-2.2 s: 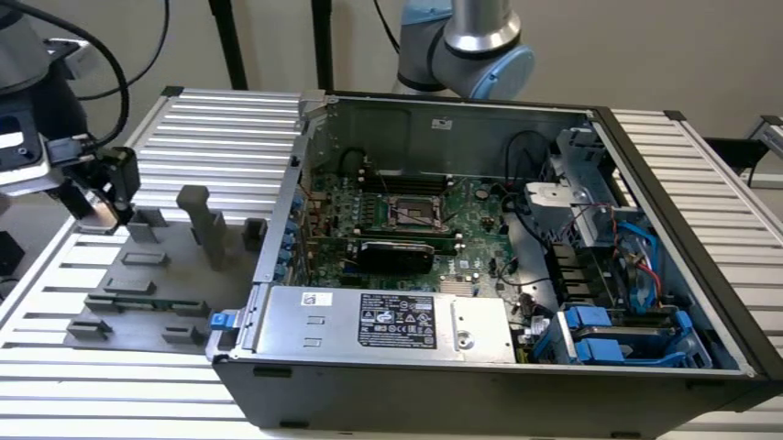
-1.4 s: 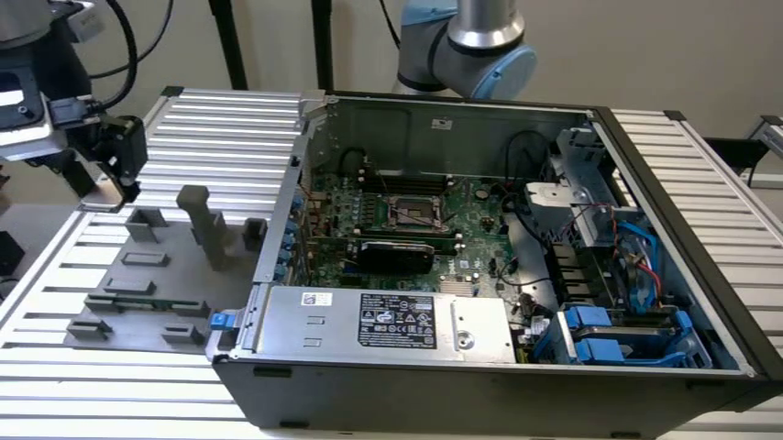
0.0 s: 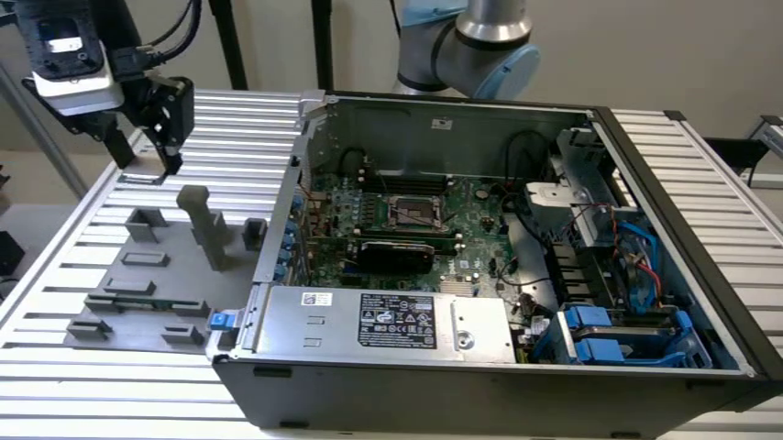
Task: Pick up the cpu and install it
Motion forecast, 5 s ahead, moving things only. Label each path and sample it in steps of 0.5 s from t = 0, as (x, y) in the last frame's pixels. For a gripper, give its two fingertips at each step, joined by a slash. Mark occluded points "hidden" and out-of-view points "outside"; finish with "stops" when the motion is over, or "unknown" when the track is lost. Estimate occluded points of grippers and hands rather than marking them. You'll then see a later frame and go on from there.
square silver CPU: (144, 170) (163, 165) (182, 160) (202, 155) (225, 152) (248, 149) (271, 146) (295, 144) (315, 141) (331, 136) (345, 131)
gripper: (174, 169)/(131, 165) (192, 164)/(149, 161) (210, 160)/(167, 156) (230, 155)/(187, 151) (252, 151)/(209, 147) (274, 149)/(232, 145) (296, 148)/(254, 144) (319, 147)/(276, 143) (340, 145)/(298, 141) (355, 141)/(314, 137) (366, 135)/(327, 131)

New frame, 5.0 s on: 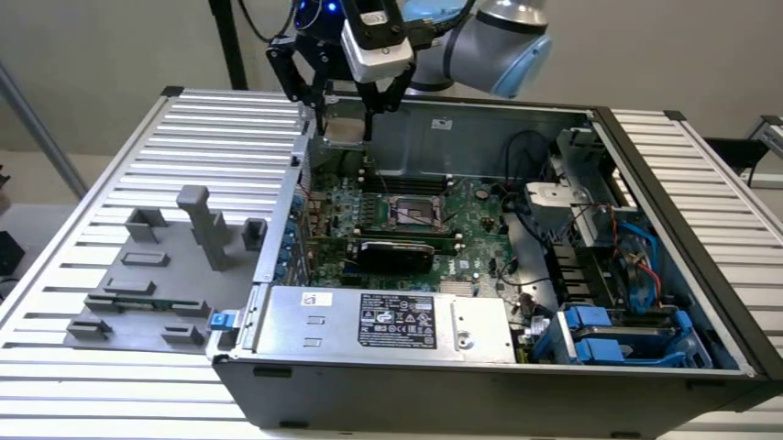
square silver CPU: (345, 131) (358, 126) (374, 124) (390, 125) (405, 127) (410, 130) (416, 133) (421, 136) stops
gripper: (366, 135)/(327, 131) (378, 130)/(339, 126) (392, 127)/(355, 123) (409, 128)/(373, 124) (422, 130)/(387, 127) (429, 133)/(394, 130) (436, 137)/(402, 134) (440, 140)/(407, 137) stops

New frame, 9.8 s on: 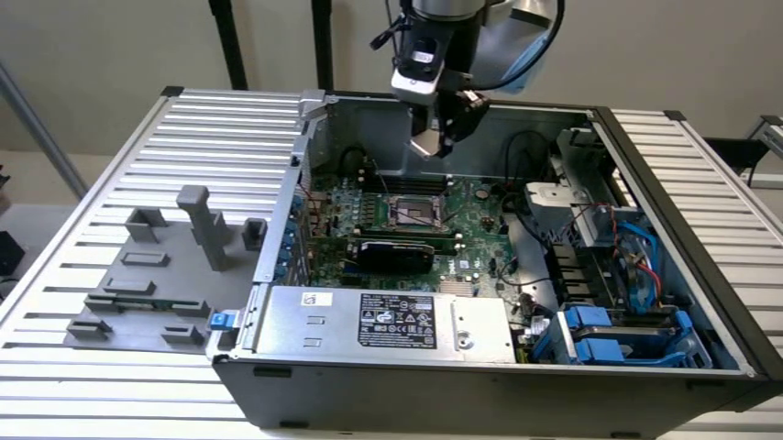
square silver CPU: (428, 143) (429, 145) (430, 146) (430, 149) (431, 151) (432, 153) (430, 157) (428, 160) (426, 163) (425, 166) (424, 171)
gripper: (443, 152)/(420, 134) (443, 153)/(422, 135) (442, 155)/(424, 136) (442, 157)/(426, 138) (441, 161)/(427, 140) (439, 164)/(429, 143) (438, 168)/(430, 147) (435, 172)/(431, 151) (431, 175)/(429, 153) (425, 177)/(423, 155) (424, 180)/(422, 159)

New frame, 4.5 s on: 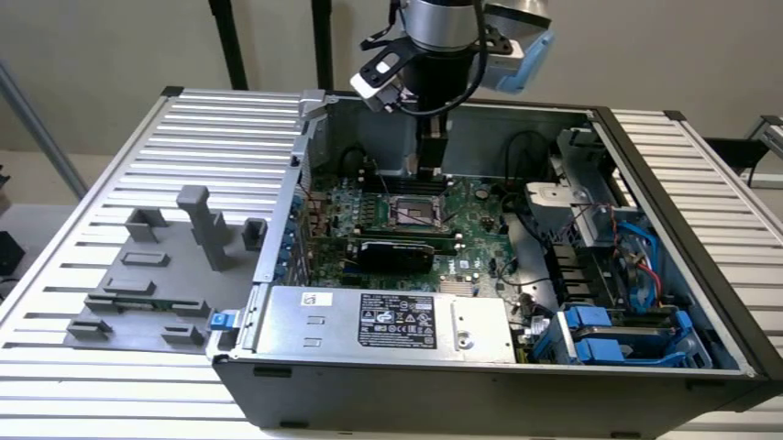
square silver CPU: (425, 166) (424, 171) (423, 175) (422, 179) (421, 183) (420, 186) (420, 188) (419, 190) (418, 193) (418, 196) (418, 200)
gripper: (425, 177)/(423, 155) (424, 180)/(422, 159) (423, 185)/(422, 163) (423, 190)/(421, 168) (422, 194)/(421, 172) (422, 196)/(420, 173) (421, 198)/(420, 176) (420, 201)/(419, 179) (419, 202)/(418, 180) (418, 205)/(417, 184) (418, 209)/(417, 187)

